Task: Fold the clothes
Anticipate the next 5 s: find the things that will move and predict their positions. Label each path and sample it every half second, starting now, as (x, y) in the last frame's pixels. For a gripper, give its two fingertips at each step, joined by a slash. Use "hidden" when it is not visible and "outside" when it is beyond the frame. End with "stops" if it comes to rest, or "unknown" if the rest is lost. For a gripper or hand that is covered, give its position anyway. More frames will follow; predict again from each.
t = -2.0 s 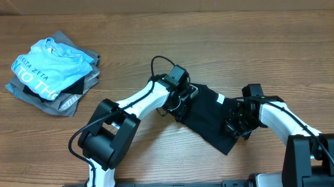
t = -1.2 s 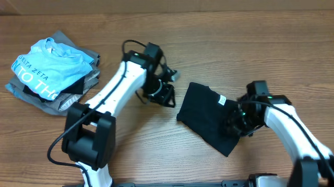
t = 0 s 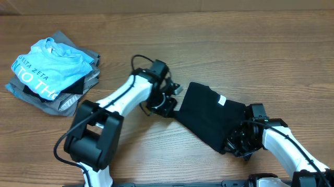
folded black shirt: (213, 116) (207, 121) (207, 121) (207, 121) (207, 121) (208, 122) (210, 125) (170, 84) (95, 53) (58, 57) (53, 61)
robot's left gripper: (172, 115)/(172, 115) (142, 96)/(147, 95) (174, 105)/(180, 106) (186, 113)/(187, 113) (154, 91)/(172, 91) (177, 111)/(192, 111) (197, 122)/(198, 122) (170, 92)/(171, 92) (78, 49)/(79, 49) (26, 71)/(33, 65) (5, 65)/(17, 56)
robot's right gripper: (224, 150)/(224, 151) (214, 156)/(222, 163) (217, 121)/(224, 126) (222, 130)/(224, 132) (222, 131)/(225, 134) (222, 131)/(225, 133) (224, 132)/(226, 134) (226, 123)/(227, 124) stops

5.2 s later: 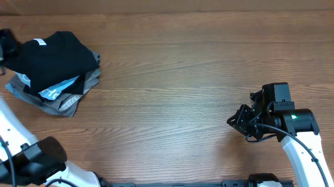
robot's left gripper: (20, 47)/(20, 47) (45, 76)/(46, 75) (31, 58)/(44, 51) (39, 85)/(78, 84) (38, 86)/(77, 84) (38, 85)/(77, 82) (38, 85)/(76, 82) (38, 85)/(76, 82) (40, 84)/(78, 82) (48, 79)/(94, 89) (73, 97)/(110, 105)
robot's right gripper: (228, 122)/(230, 124) (228, 123)/(231, 125) (232, 101)/(238, 103) (240, 90)/(266, 89) (239, 93)/(264, 93) (244, 97)/(280, 79) (225, 121)/(252, 107) (217, 125)/(240, 108) stops

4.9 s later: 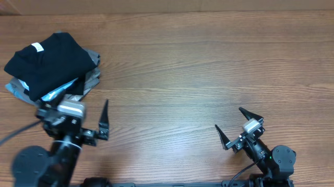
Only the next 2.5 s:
robot's left gripper: (66, 91)/(105, 99) (88, 106)/(119, 112) (95, 108)/(124, 113) stops

